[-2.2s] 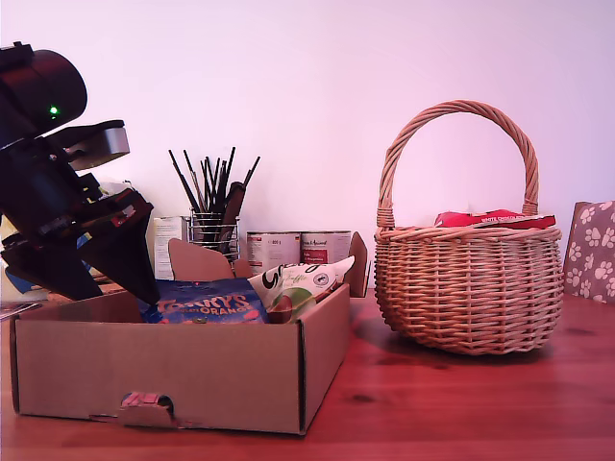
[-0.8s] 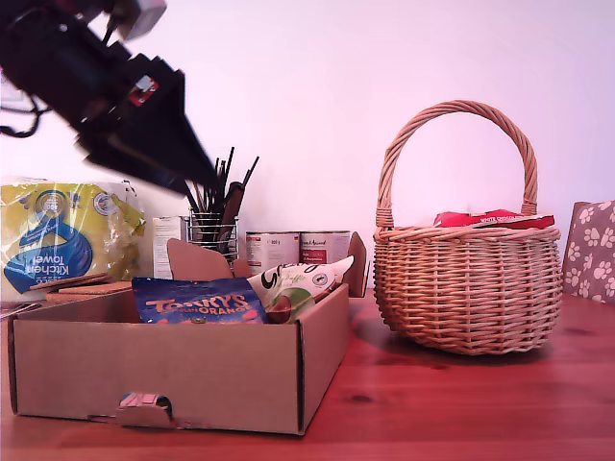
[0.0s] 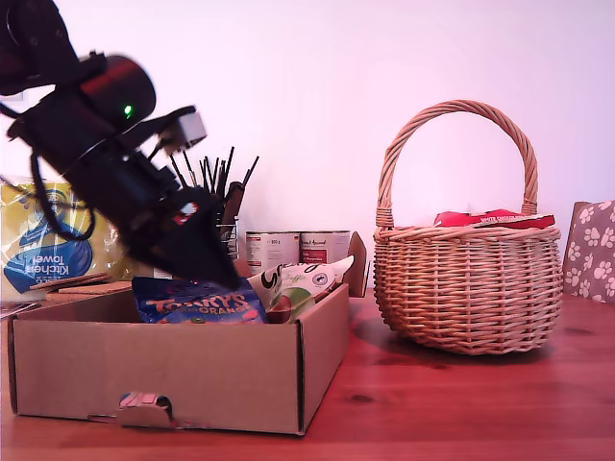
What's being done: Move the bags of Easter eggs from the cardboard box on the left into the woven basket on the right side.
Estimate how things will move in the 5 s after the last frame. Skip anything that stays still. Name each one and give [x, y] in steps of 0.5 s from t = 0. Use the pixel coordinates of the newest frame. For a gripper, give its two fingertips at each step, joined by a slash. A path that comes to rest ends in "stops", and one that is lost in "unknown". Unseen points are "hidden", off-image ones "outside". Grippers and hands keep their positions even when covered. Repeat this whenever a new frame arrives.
blue Terry's chocolate orange bag: [203, 324] [213, 311] [219, 298] [219, 308] [219, 311] [217, 242] [307, 95] [366, 106] [417, 158] [469, 209] [469, 212]
red white-chocolate bag: [493, 233] [493, 233] [493, 233] [493, 233] [493, 233] [493, 233] [493, 233] [493, 238] [492, 243] [492, 249] [494, 253]
robot's left gripper: [206, 284]/[236, 286] [210, 303]/[240, 277] [232, 309]/[267, 292] [225, 372]/[263, 367] [238, 376]/[252, 376] [232, 273]/[243, 272] [315, 102]/[325, 96] [426, 78]/[439, 73] [465, 128]/[478, 125] [477, 237]/[491, 237] [472, 229]/[502, 229]

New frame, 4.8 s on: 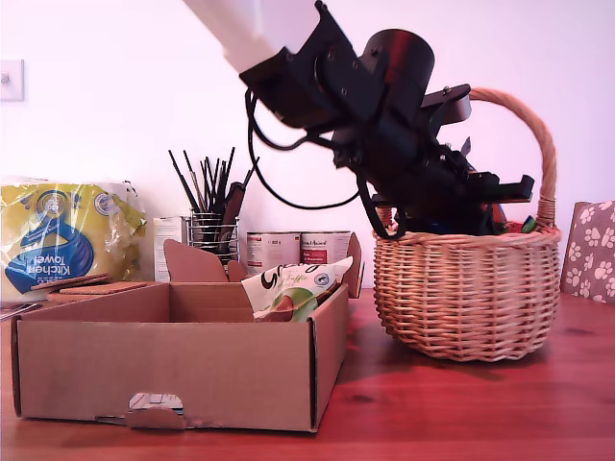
blue Terry's chocolate orange bag: [474, 211] [462, 213] [468, 239] stops
robot's left gripper: [480, 240]/[494, 240] [448, 181]/[500, 181] [426, 213]/[455, 218] [378, 58]/[384, 57] [391, 135]/[392, 135] [273, 94]/[274, 94] [237, 106]/[242, 104] [241, 243]/[295, 232] [244, 247]/[312, 221] [237, 306]/[309, 279] [253, 327]/[324, 302]

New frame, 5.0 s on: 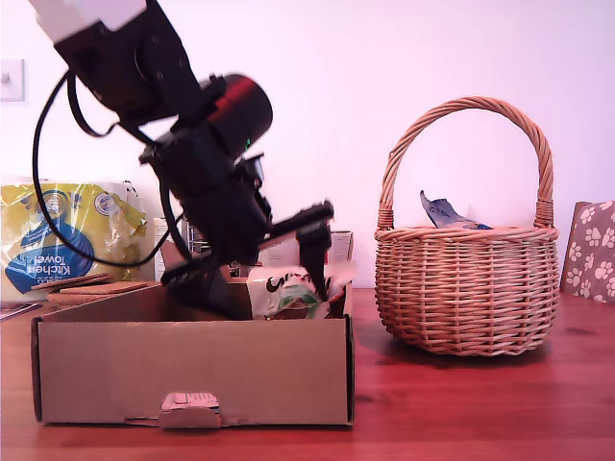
blue Terry's chocolate orange bag: [466, 240] [466, 240] [466, 240] [466, 240] [466, 240] [466, 240] hidden hidden hidden [455, 250] [455, 250]
white and green Galaxy bag: [295, 311] [290, 311] [274, 285] [347, 214] [420, 144] [452, 172] [469, 205] [480, 213] [486, 212] [492, 211] [494, 211]
robot's left gripper: [253, 327]/[324, 302] [272, 326]/[312, 315] [276, 307]/[294, 303] [319, 98]/[333, 90] [435, 57]/[451, 47] [459, 146]/[476, 141] [470, 216]/[488, 214] [454, 217]/[500, 212] [426, 147]/[467, 137] [399, 83]/[400, 83] [251, 43]/[251, 43]

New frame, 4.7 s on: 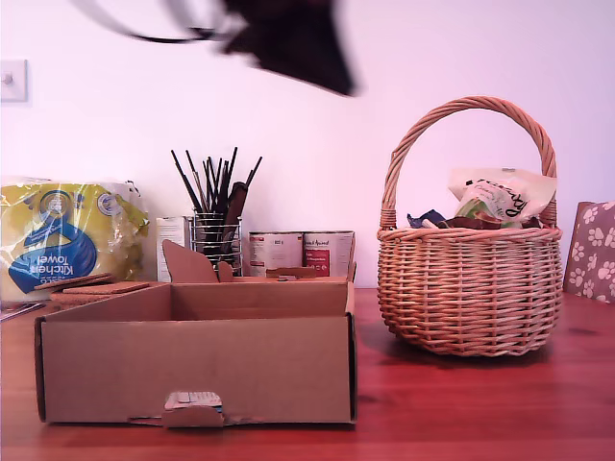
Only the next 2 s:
robot's left gripper: [347, 88]/[348, 88] [209, 12]/[210, 12] outside [25, 40]/[26, 40] outside

